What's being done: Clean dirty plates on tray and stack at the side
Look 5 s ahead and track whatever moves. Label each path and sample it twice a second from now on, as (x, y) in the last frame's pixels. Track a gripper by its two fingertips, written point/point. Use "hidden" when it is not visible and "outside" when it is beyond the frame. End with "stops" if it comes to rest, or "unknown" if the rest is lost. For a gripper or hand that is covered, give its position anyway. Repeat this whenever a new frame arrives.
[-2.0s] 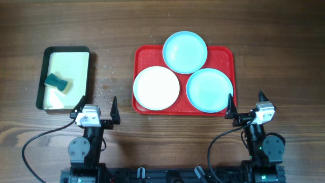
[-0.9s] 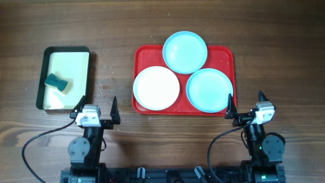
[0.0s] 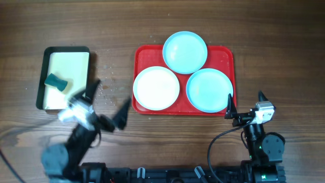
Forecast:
green and yellow sponge: (57, 83) (57, 83) (57, 83) (57, 83) (58, 83) (58, 84) (60, 82) (57, 79) (52, 68) (46, 51) (39, 36)
robot's left gripper: (99, 79)/(128, 95) (51, 52)/(79, 39) (38, 83)/(53, 61) (50, 89)/(64, 70) (50, 91)/(60, 77) (52, 94)/(64, 75) (62, 89)/(69, 78) (61, 85)/(61, 85) (48, 53)/(48, 53) (45, 48)/(45, 48) (41, 39)/(41, 39)

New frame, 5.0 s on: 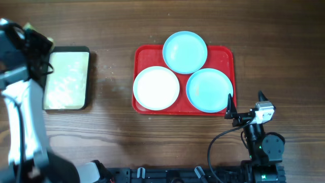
green and yellow sponge: (39, 36) (38, 45) (38, 48) (156, 93) (155, 90) (154, 89) (154, 89) (154, 89) (155, 89) (158, 90) (160, 90)
robot's left gripper: (41, 39)/(41, 39) (42, 50)/(43, 50) (47, 50)/(47, 50) (158, 93)/(159, 93) (148, 88)/(164, 84) (125, 83)/(144, 74) (124, 85)/(146, 75) (124, 85)/(146, 75) (125, 85)/(146, 75) (146, 87)/(153, 84) (155, 90)/(161, 88)
robot's right gripper: (230, 94)/(258, 91) (230, 94)/(258, 91) (230, 94)/(258, 91) (230, 94)/(258, 91) (230, 93)/(258, 89) (218, 74)/(241, 61) (173, 61)/(187, 61) (174, 74)/(182, 72) (178, 81)/(180, 81) stops

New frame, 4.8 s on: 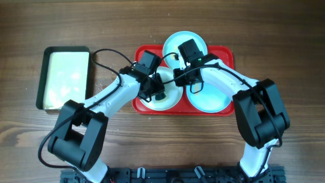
green and yellow sponge: (159, 90) (160, 88) (157, 88) (150, 90) (143, 91) (125, 88) (108, 84) (101, 83) stops
white plate: (160, 88) (160, 88) (159, 88) (157, 88) (156, 88) (159, 72) (161, 56) (167, 50) (174, 49) (201, 51) (228, 53)
robot's left gripper: (153, 91)/(162, 87) (159, 88)/(159, 88) (155, 85)/(156, 85) (143, 80)/(144, 80) (136, 88)/(136, 88) (102, 75)/(102, 75) (98, 80)/(98, 80) stops
robot's right gripper: (177, 81)/(180, 80) (177, 81)/(180, 80) (177, 81)/(179, 80) (177, 81)/(177, 81) (177, 81)/(177, 81) (179, 67)/(179, 67) (168, 39)/(168, 39) (161, 46)/(161, 46) (190, 35)/(190, 34) (274, 61)/(274, 61) (278, 50)/(288, 55)

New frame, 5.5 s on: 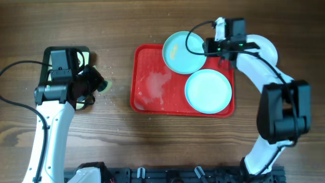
green and yellow sponge: (102, 82) (102, 82) (130, 79) (159, 76) (153, 80) (147, 84) (121, 65) (84, 78) (77, 83) stops
pale teal plate: (185, 52) (176, 58) (158, 76) (160, 77) (160, 78) (160, 78) (163, 73) (178, 62) (177, 51) (192, 46) (238, 51)
robot's left gripper: (96, 79)/(96, 79) (96, 79)/(96, 79) (127, 77)/(128, 77) (160, 74)/(160, 74) (138, 78)/(138, 78) (150, 79)/(150, 79) (124, 63)/(124, 63) (68, 78)/(68, 78) (70, 79)/(70, 79) stops
robot's right gripper: (204, 45)/(213, 45) (195, 55)/(196, 55) (175, 70)/(178, 69) (178, 69)/(178, 69) (177, 70)/(177, 70) (178, 70)/(178, 70) (181, 63)/(181, 63) (198, 45)/(198, 45) (175, 30)/(175, 30) (179, 45)/(180, 45) (292, 47)/(292, 47)

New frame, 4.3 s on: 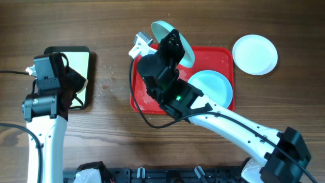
green and yellow sponge: (77, 83) (77, 83) (78, 83) (78, 83) (78, 83) (78, 83) (84, 83) (116, 82) (149, 80) (172, 79) (165, 77)
pale teal plate: (173, 44) (219, 49) (256, 53) stops
light blue plate: (209, 93) (209, 93) (209, 93) (209, 93) (208, 92) (206, 92) (204, 91) (193, 86) (183, 81) (175, 77) (175, 76)
robot's left gripper: (70, 79)/(70, 79) (70, 80)/(71, 80) (70, 80)/(71, 80) (71, 80)/(71, 80) (71, 80)/(71, 80) (71, 80)/(71, 80) (71, 80)/(71, 80) (74, 79)/(74, 79) (141, 73)/(142, 73) (174, 77)/(174, 77) (152, 70)/(152, 70)
robot's right gripper: (175, 31)/(175, 31) (259, 37)/(259, 37) (276, 51)/(290, 59) (226, 68)/(239, 69) (218, 85)/(229, 83) (221, 91)/(229, 91) (223, 91)/(227, 91) (221, 89)/(222, 89) (195, 74)/(195, 74) (195, 75)/(195, 75) (195, 77)/(195, 77)

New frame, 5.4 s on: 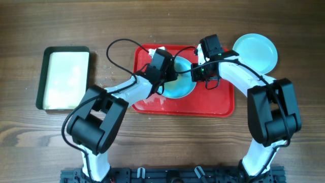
green and yellow sponge: (171, 74) (146, 74) (81, 70) (65, 78) (66, 81) stops
light blue plate: (175, 77) (174, 74) (181, 59) (185, 53) (198, 45) (230, 44) (263, 42) (274, 45) (256, 53) stops
robot's left gripper: (171, 69)/(172, 69) (143, 63)/(143, 63) (66, 67)/(66, 67) (62, 78)/(64, 75) (47, 73)/(60, 50) (48, 75)/(61, 52) stops
robot's right gripper: (195, 77)/(195, 77) (194, 79)/(194, 79) (205, 46)/(205, 46) (203, 41)/(203, 41) (192, 29)/(192, 29) (188, 56)/(188, 56) (217, 43)/(217, 42) (288, 53)/(290, 55) (274, 36)/(282, 42) (247, 81)/(273, 86) (242, 90)/(267, 102)

